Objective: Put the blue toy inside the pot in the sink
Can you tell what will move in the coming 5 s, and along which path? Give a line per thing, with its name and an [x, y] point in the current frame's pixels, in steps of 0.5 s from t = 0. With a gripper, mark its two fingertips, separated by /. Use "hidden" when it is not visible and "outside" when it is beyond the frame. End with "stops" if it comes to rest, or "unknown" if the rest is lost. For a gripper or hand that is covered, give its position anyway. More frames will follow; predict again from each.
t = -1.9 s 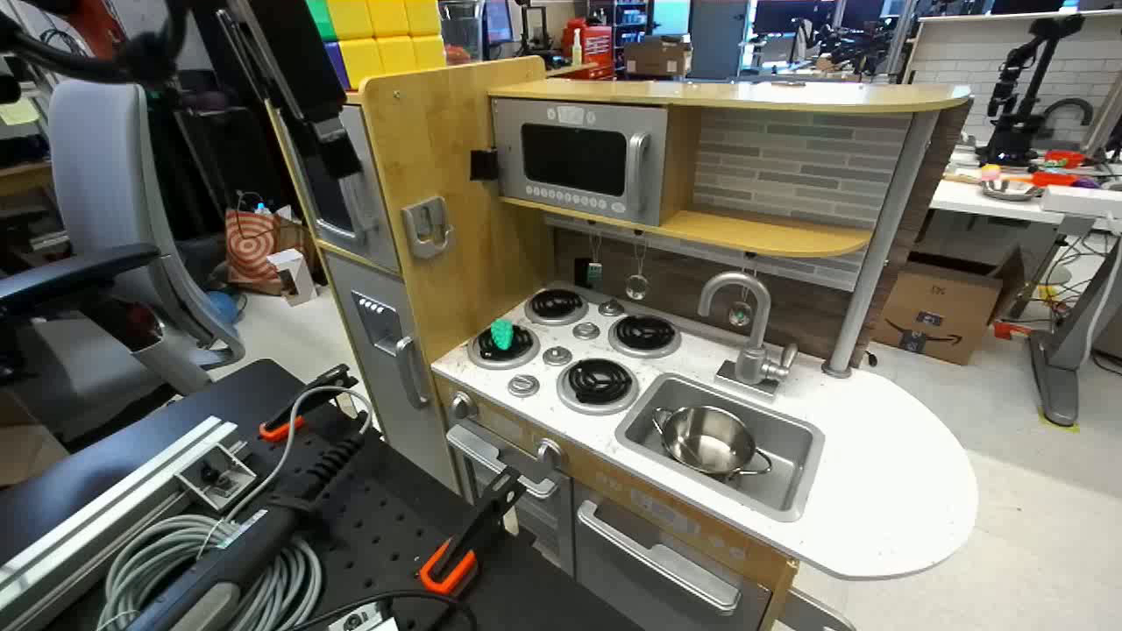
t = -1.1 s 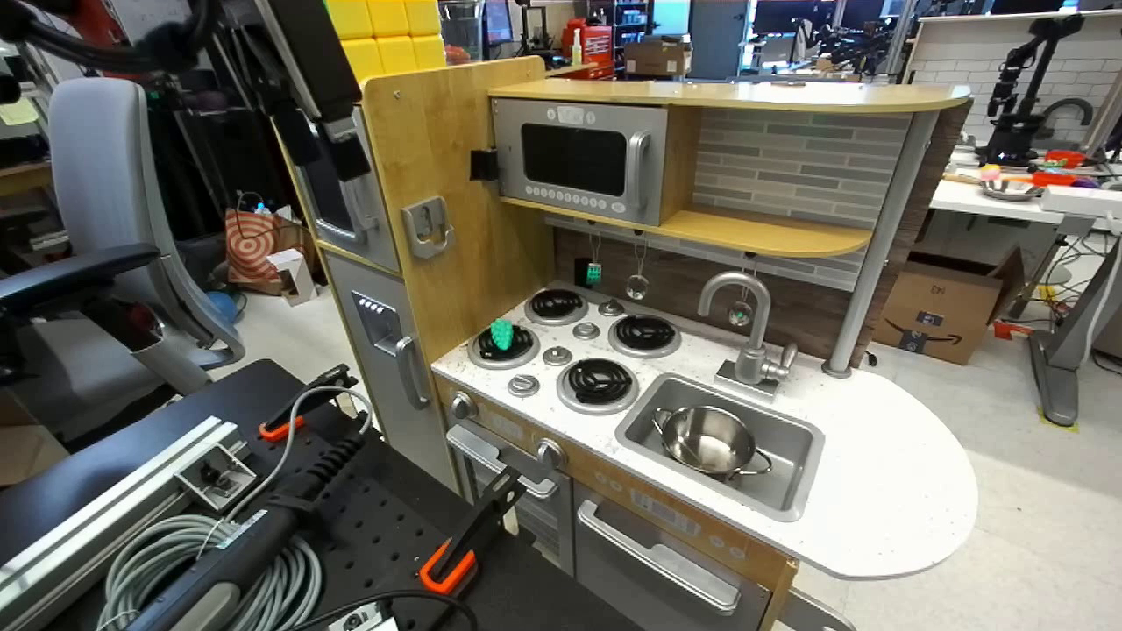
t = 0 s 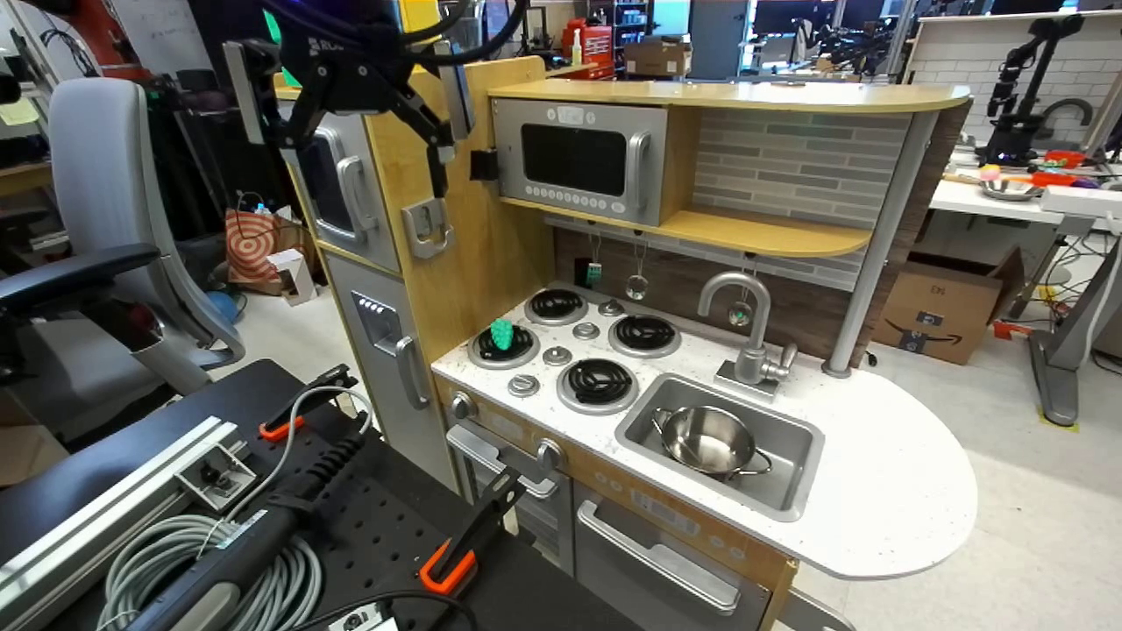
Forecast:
gripper: [440, 194]/[329, 196] [436, 183]/[324, 182] [485, 162]/[392, 176] [499, 212]/[422, 217] [538, 235]/[474, 242] [538, 241]/[475, 248] [521, 238]/[459, 251] [521, 241]/[460, 254] [527, 255]/[473, 266] [548, 292]/[499, 304] [551, 294]/[501, 306]

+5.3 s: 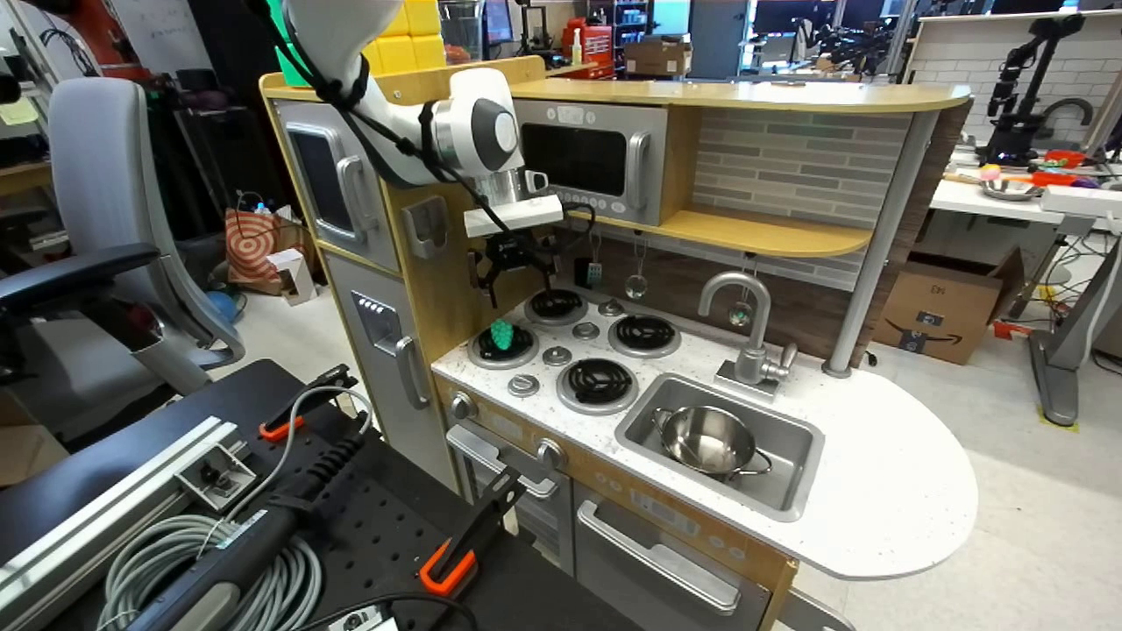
teal toy grapes: [501, 333] [501, 333] [501, 333] [501, 333] [501, 333] [501, 333] [501, 333] [509, 334] [539, 345] [626, 385] [699, 411]
gripper: [548, 294]/[499, 305] [531, 344]/[480, 353] [533, 327]/[483, 339] [528, 317]/[479, 330] [524, 304]/[477, 317] [516, 316]/[471, 329] [524, 330]/[490, 340] [518, 334]/[496, 340] [555, 346]/[531, 350] [644, 388]/[615, 389] [733, 419]/[700, 414]

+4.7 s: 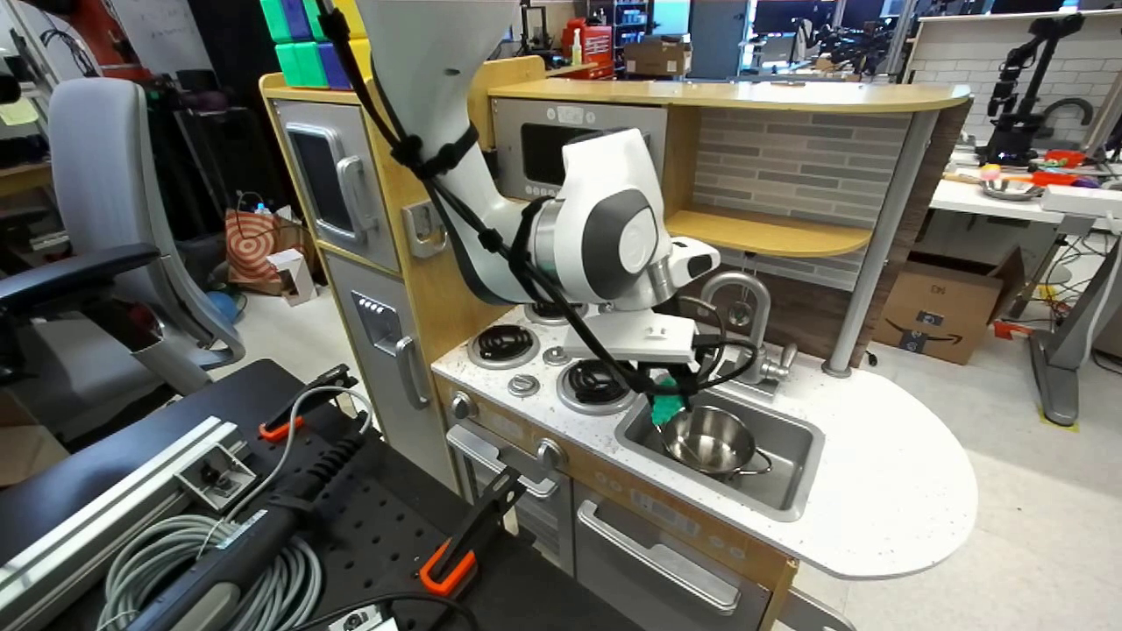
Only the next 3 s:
teal toy grapes: [666, 403] [724, 417] [721, 410] [715, 428] [710, 445] stops
gripper: [685, 405]/[654, 403] [751, 425]/[716, 419] [746, 419]/[714, 416] [735, 446]/[705, 444] [757, 422]/[700, 421] [747, 394]/[687, 393] [711, 370]/[650, 368]

